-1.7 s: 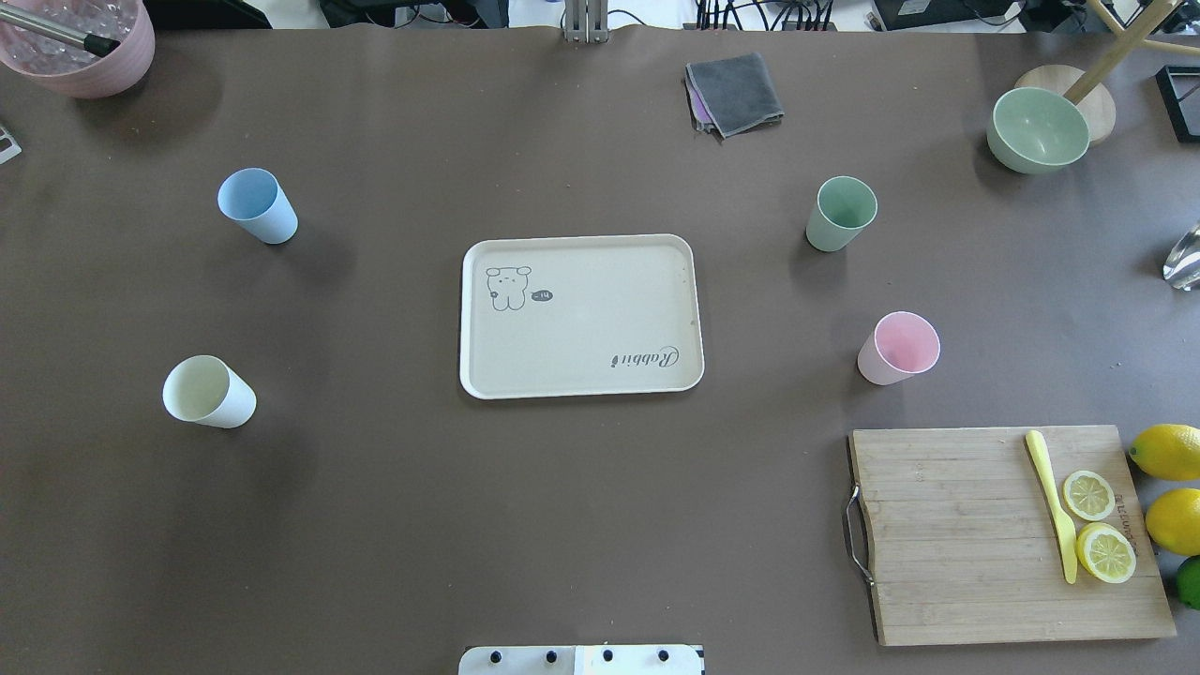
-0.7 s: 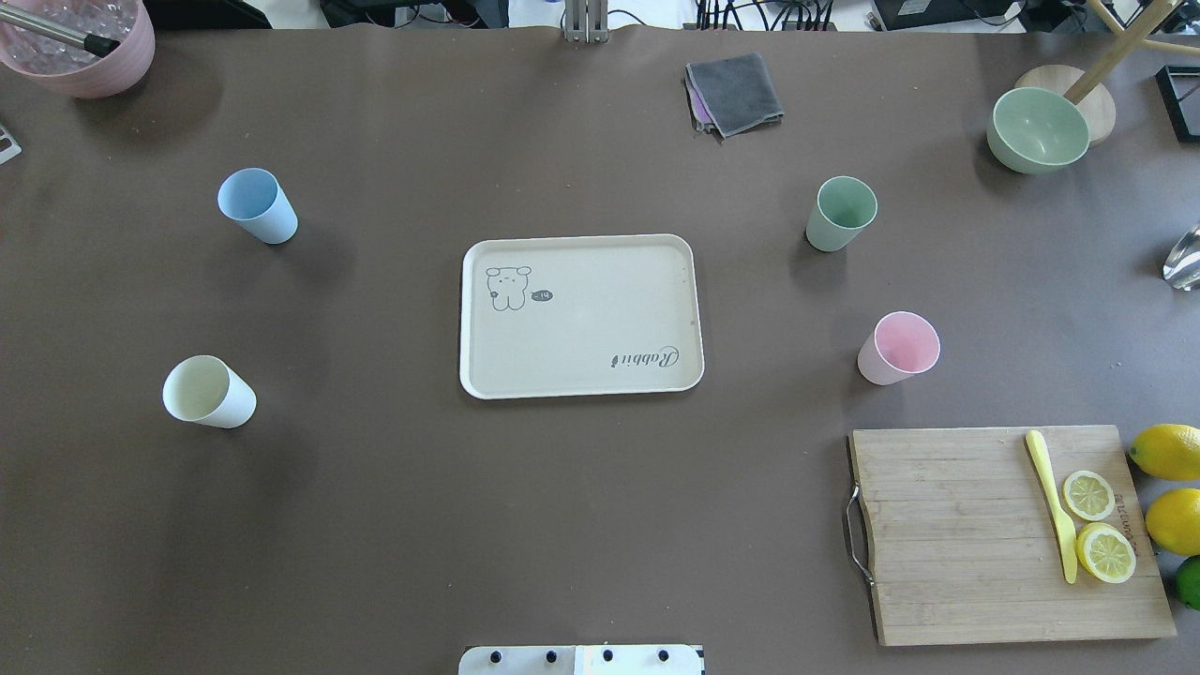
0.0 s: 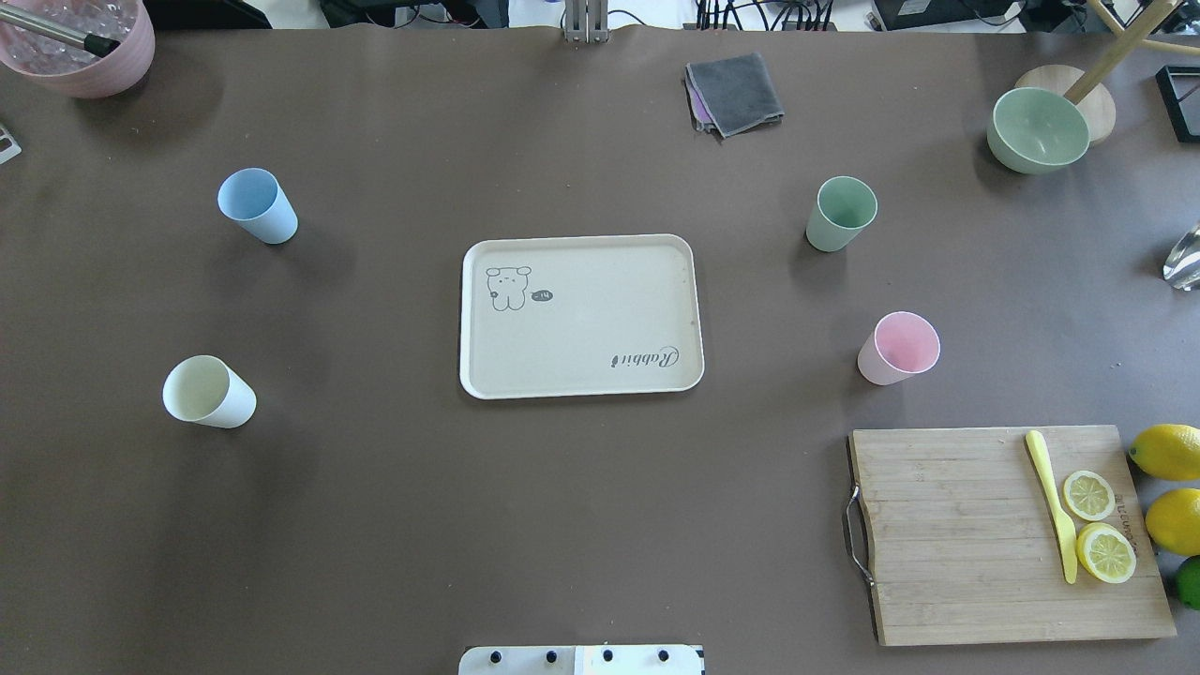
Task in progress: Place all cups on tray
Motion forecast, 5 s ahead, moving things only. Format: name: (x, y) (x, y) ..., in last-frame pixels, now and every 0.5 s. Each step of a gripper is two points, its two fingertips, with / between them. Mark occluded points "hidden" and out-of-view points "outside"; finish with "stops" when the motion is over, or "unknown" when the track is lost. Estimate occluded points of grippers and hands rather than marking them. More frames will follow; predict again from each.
pink cup: (898, 349) (898, 349) (898, 349) (898, 349) (884, 354) (833, 338) (728, 348) (659, 351) (649, 341) stops
cream cup: (208, 392) (208, 392) (208, 392) (208, 392) (208, 392) (208, 392) (208, 392) (208, 392) (208, 392) (220, 394) (327, 348)
robot's left gripper: outside outside outside outside outside outside/(30, 297) (79, 356)/(145, 346) (114, 378)/(178, 373) (139, 401)/(188, 398) (182, 403)/(183, 403) (262, 322)/(264, 322)
robot's right gripper: outside (1115, 258)/(1181, 250) (985, 299)/(1047, 295) (900, 358)/(961, 351) (909, 369)/(924, 367) (855, 338)/(857, 338) (730, 353)/(732, 353) (681, 353)/(683, 354) (661, 343)/(689, 345) (683, 284)/(753, 296) (787, 228)/(857, 237)

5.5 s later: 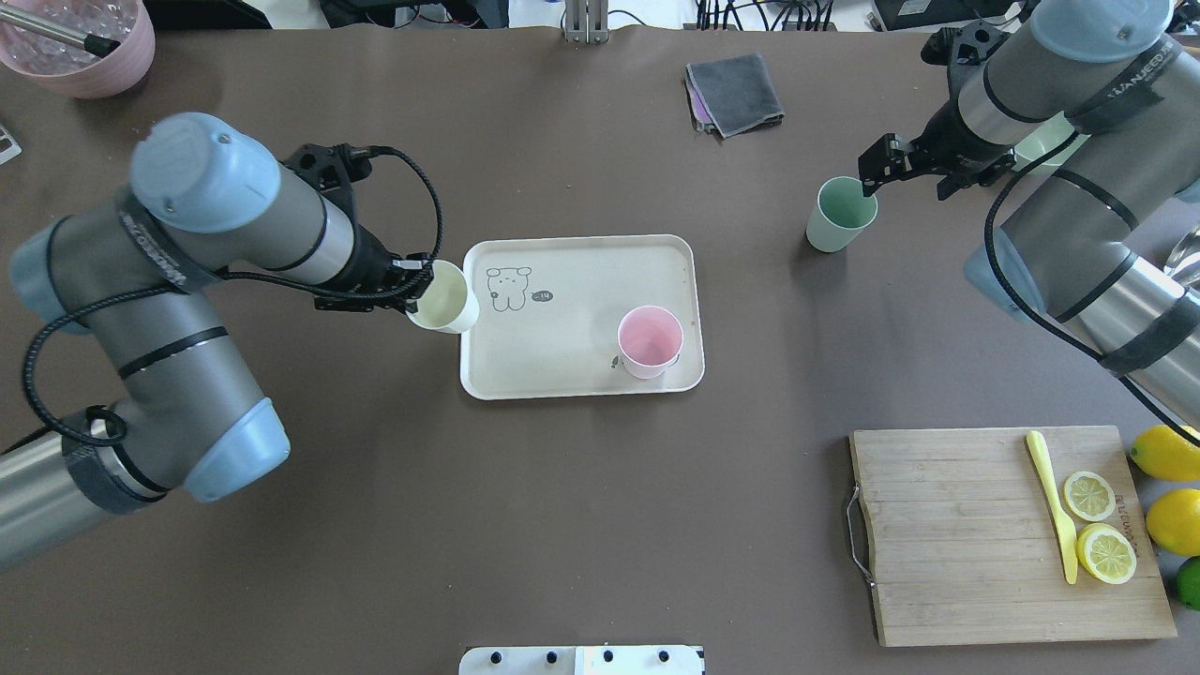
cream cup: (443, 298) (478, 327) (491, 348) stops
green cup: (842, 212) (842, 212) (842, 212) (776, 225) (693, 242) (637, 255) (635, 261) stops
blue cup: (257, 204) (257, 204) (257, 204) (257, 204) (257, 204) (257, 204) (257, 204) (298, 211) (401, 229) (505, 246) (517, 263)
robot's left gripper: (408, 305)/(410, 304) (463, 356)/(466, 355) (433, 346)/(473, 336) (308, 279)/(385, 267) (198, 210)/(275, 209) (187, 189)/(261, 187) (189, 197)/(255, 194) (242, 205)/(251, 204) (362, 190)/(363, 190) (479, 247)/(481, 247) (495, 265)/(499, 265)
robot's right gripper: (866, 190)/(934, 193) (863, 195)/(930, 198) (855, 219)/(907, 222) (834, 205)/(836, 205) (711, 218)/(712, 218) (659, 264)/(663, 265) (625, 257)/(681, 268) (634, 215)/(704, 231) (703, 204)/(772, 218) (768, 210)/(837, 221) (780, 210)/(849, 221)

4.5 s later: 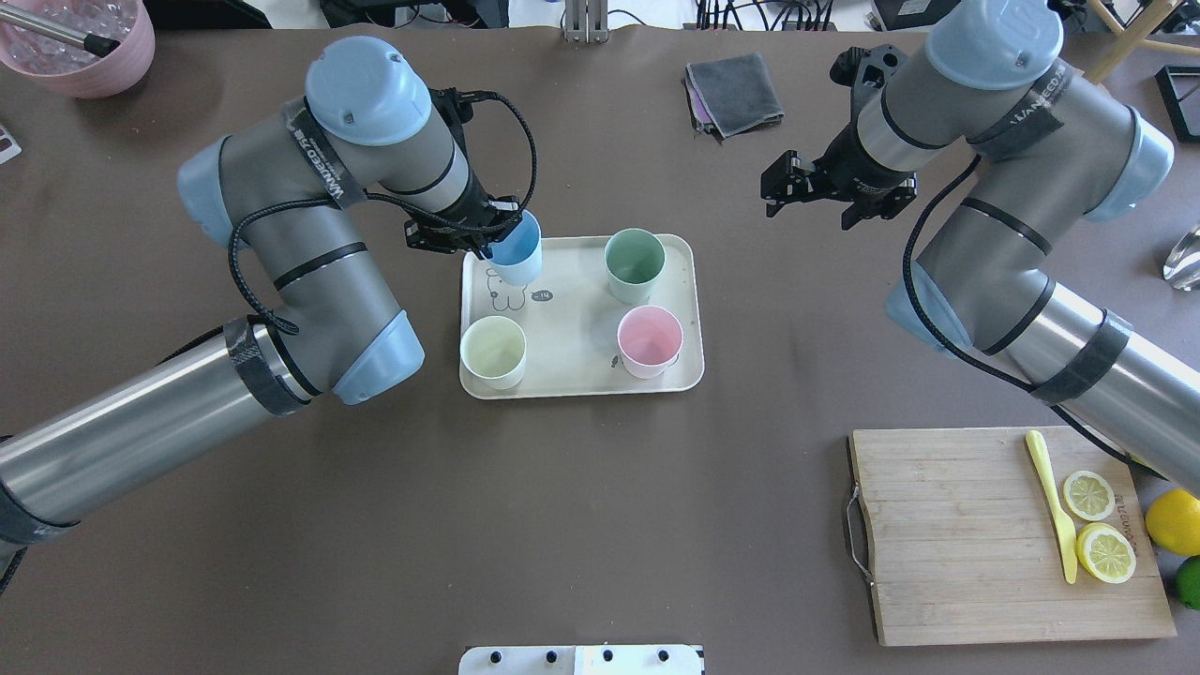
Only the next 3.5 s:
robot's left gripper: (482, 251)/(484, 250) (495, 265)/(499, 265) (422, 227)/(489, 214) (201, 182)/(276, 186) outside outside outside outside
robot's right gripper: (770, 210)/(839, 222) (781, 210)/(850, 221) (815, 192)/(884, 204) (949, 149)/(1022, 148) (1142, 143)/outside outside outside outside

